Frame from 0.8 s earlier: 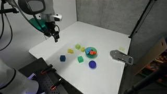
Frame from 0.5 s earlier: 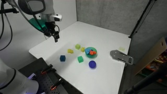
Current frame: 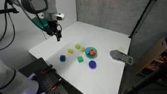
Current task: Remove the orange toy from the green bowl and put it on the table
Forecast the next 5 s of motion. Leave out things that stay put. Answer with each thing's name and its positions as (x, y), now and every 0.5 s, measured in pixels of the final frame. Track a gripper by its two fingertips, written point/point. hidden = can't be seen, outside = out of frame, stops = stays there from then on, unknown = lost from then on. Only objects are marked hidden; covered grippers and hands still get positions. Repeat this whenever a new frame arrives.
gripper: (59, 41)/(52, 37) (67, 39)/(61, 34) (70, 41)/(65, 38) (71, 44)/(66, 41) (71, 45)/(67, 41) (77, 47)/(73, 44) (84, 51)/(81, 47) (91, 53)/(87, 49) (94, 54)/(91, 50) (95, 55)/(92, 51) (95, 53)/(94, 52)

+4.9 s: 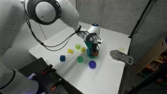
orange toy: (94, 54) (95, 53) (91, 50) (87, 46) (83, 42) (75, 47) (73, 51) (74, 54) (75, 57) stops
gripper: (95, 54)/(93, 52) (95, 52)/(94, 51) (95, 49)/(94, 48) (91, 44)/(90, 43) (82, 42)/(82, 41) (75, 46)/(74, 45) (73, 50)/(72, 50) (75, 53)/(74, 53) (76, 54)/(74, 53) (77, 55)/(73, 52) (78, 53)/(74, 49)

